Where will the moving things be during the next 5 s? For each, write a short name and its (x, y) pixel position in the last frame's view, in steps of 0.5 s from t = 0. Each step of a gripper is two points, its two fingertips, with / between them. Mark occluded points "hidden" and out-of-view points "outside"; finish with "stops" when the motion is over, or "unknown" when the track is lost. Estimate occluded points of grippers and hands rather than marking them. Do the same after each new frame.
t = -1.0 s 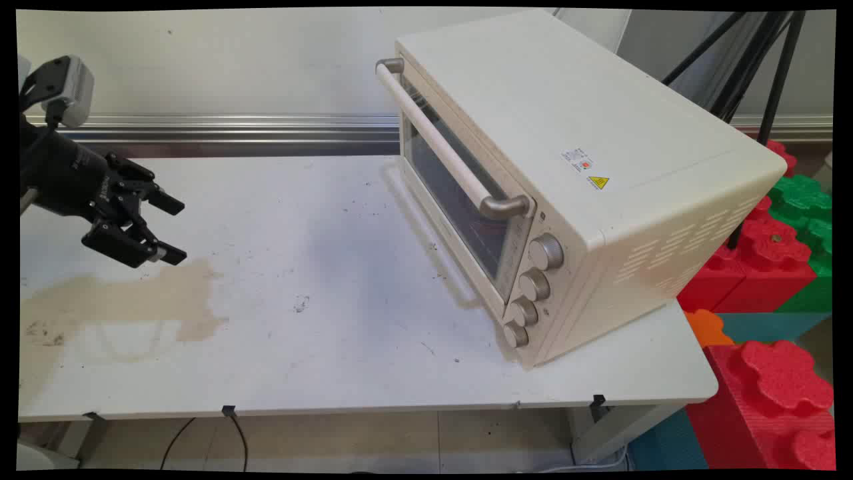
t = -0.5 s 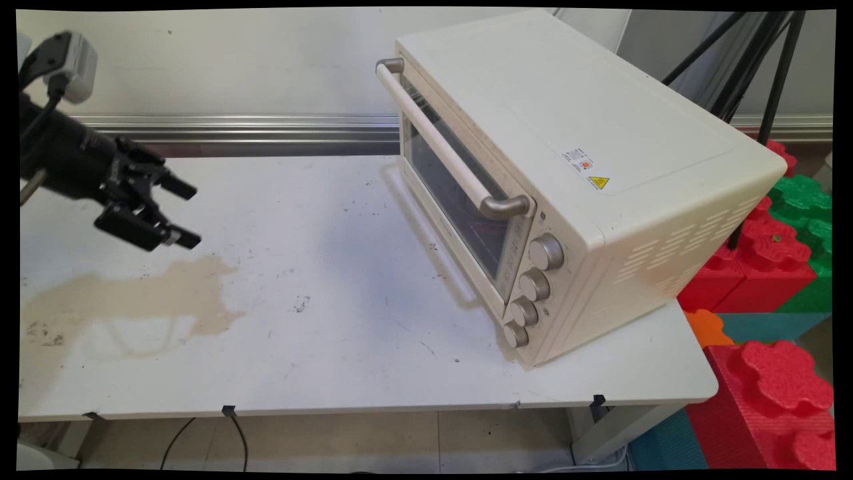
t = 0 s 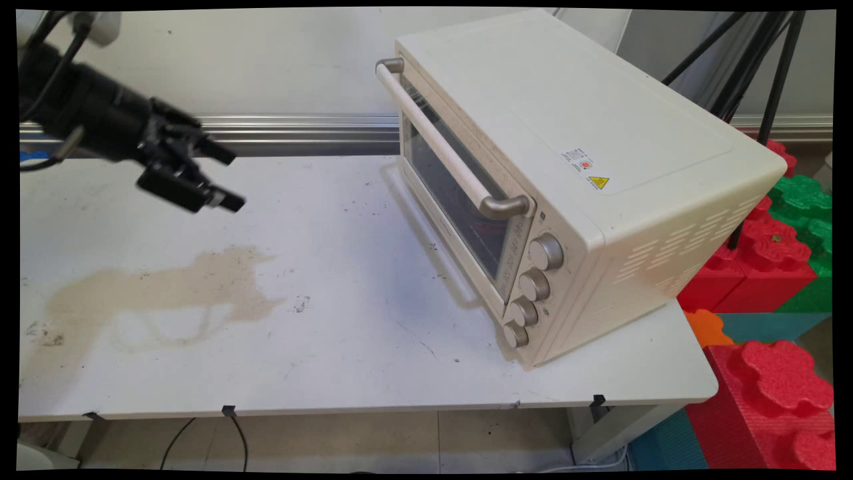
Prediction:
oven door with handle: (454, 183) (454, 183) (454, 183) (454, 183) (454, 183) (454, 183) (454, 183) (454, 183) (444, 187) (433, 192) (419, 200)
black robot gripper: (241, 205)/(233, 159) (303, 165)/(289, 119) (363, 127)/(343, 83) (409, 112)/(384, 69) (435, 107)/(413, 73) (441, 98)/(421, 91) (446, 109)/(428, 109) (450, 122)/(435, 128) (429, 137)/(415, 142) (405, 152)/(393, 156) (380, 169)/(368, 172)

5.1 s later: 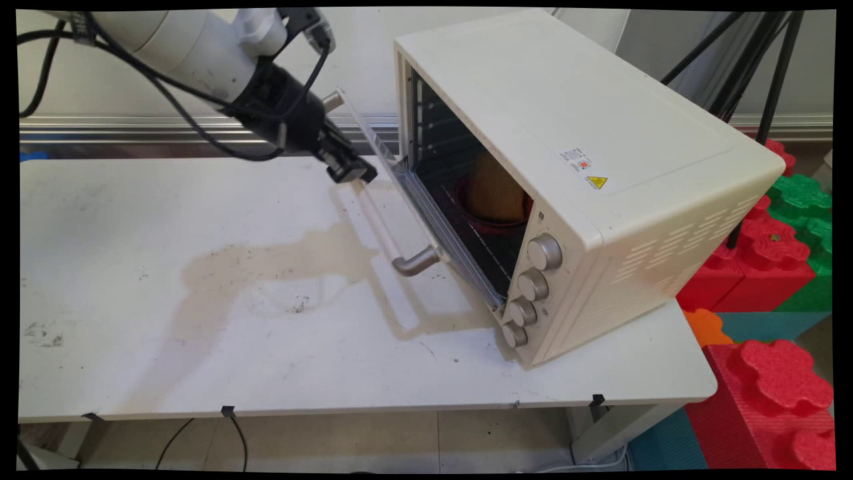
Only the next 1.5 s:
oven door with handle: (416, 203) (402, 214) (391, 227) (385, 239)
black robot gripper: (373, 173)/(361, 176) (352, 197)/(340, 200) (331, 220)/(321, 222) (317, 239)/(307, 239)

